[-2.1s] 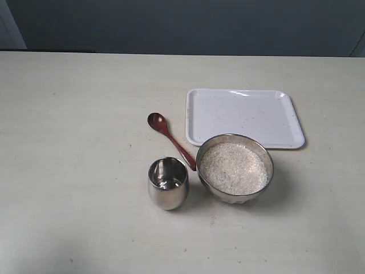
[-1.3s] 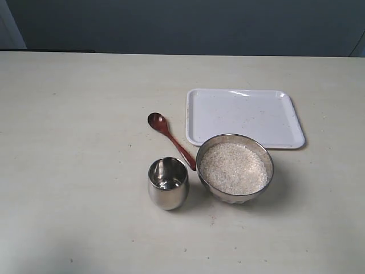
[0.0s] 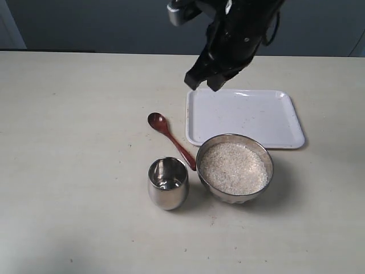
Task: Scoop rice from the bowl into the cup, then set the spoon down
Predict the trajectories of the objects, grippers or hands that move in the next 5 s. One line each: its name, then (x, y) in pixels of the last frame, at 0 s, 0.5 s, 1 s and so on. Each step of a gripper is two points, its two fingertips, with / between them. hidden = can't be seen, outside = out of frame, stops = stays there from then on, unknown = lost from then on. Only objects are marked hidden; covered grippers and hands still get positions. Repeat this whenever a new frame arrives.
dark red wooden spoon: (170, 138) (170, 138) (170, 138) (170, 138) (170, 138) (170, 138) (170, 138) (167, 135) (162, 131) (165, 100) (197, 70)
black robot gripper: (214, 89)/(222, 77) (190, 95)/(197, 83) (163, 130)/(172, 117) (164, 141)/(173, 127) (163, 148)/(173, 133) (168, 155)/(177, 140) (170, 156)/(179, 143) (170, 151)/(177, 141) (170, 142)/(173, 135) (176, 111)/(179, 105) (209, 82)/(213, 75)

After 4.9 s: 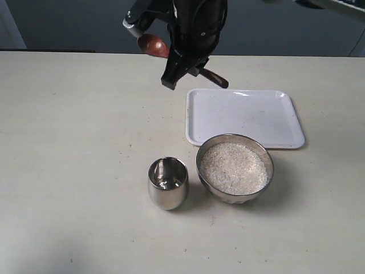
dark red wooden spoon: (180, 60) (263, 109) (279, 134) (277, 156) (277, 162) (276, 171) (273, 179) (267, 178) (250, 151) (246, 159) (260, 159)
black robot gripper: (193, 74)/(197, 66) (274, 116)/(276, 110) (289, 140)/(291, 134) (287, 163)/(289, 156) (287, 168)/(288, 162) (285, 176)/(287, 170) (283, 184)/(284, 178) (277, 184)/(278, 177) (259, 157)/(261, 151) (256, 166)/(258, 160) (268, 163)/(269, 156)

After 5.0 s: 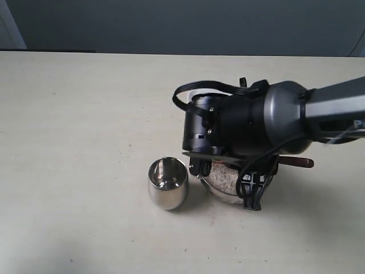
dark red wooden spoon: (260, 159) (265, 161) (259, 165) (258, 168) (259, 170) (260, 172) (263, 173) (266, 173) (268, 177) (267, 180) (253, 178)
black robot gripper: (268, 163)/(269, 156) (273, 163)/(273, 157) (268, 167)/(268, 161) (267, 170)/(267, 164) (267, 173)/(268, 167) (268, 176)/(269, 170) (272, 177)/(272, 171) (275, 178)/(276, 171) (277, 182)/(278, 175) (276, 185)/(278, 179) (263, 184)/(265, 178)

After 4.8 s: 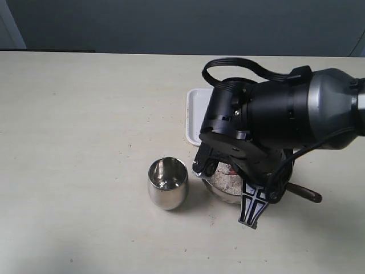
dark red wooden spoon: (266, 180) (235, 176) (215, 171) (211, 165) (209, 164) (208, 164) (206, 162) (205, 160) (204, 159) (201, 157) (204, 159)
black robot gripper: (275, 186)/(277, 179) (245, 182)/(247, 175) (225, 176)/(227, 169) (221, 169)/(222, 163) (219, 167)/(220, 161) (218, 166)/(218, 160) (216, 164)/(216, 158) (216, 162)/(216, 156) (214, 161)/(214, 155) (213, 160)/(212, 154) (215, 161)/(215, 155)

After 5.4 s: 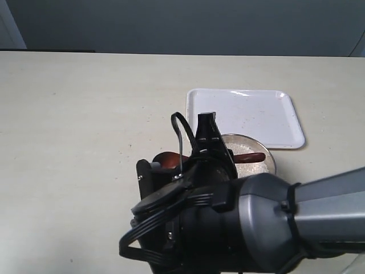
dark red wooden spoon: (206, 160) (202, 157) (200, 152) (198, 147) (197, 146) (196, 146) (195, 145) (203, 138) (249, 108) (283, 91) (275, 101)
black robot gripper: (218, 163)/(217, 156) (214, 159)/(213, 153) (212, 154)/(211, 148) (210, 148)/(210, 142) (210, 148)/(209, 141) (210, 147)/(209, 140) (209, 149)/(209, 142) (217, 145)/(219, 138) (259, 118)/(263, 112) (289, 102)/(294, 97) (279, 108)/(284, 103)

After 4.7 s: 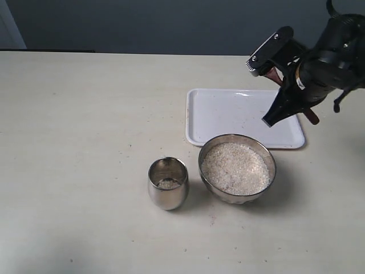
dark red wooden spoon: (289, 91) (266, 107) (260, 113) (258, 114) (258, 113) (246, 111) (244, 110) stops
black robot gripper: (293, 100)/(298, 96) (270, 114)/(274, 108) (265, 120)/(269, 115) (263, 122)/(267, 117) (263, 121)/(268, 115) (262, 123)/(274, 110) (292, 97)/(308, 80) (349, 81)/(364, 64) outside outside outside

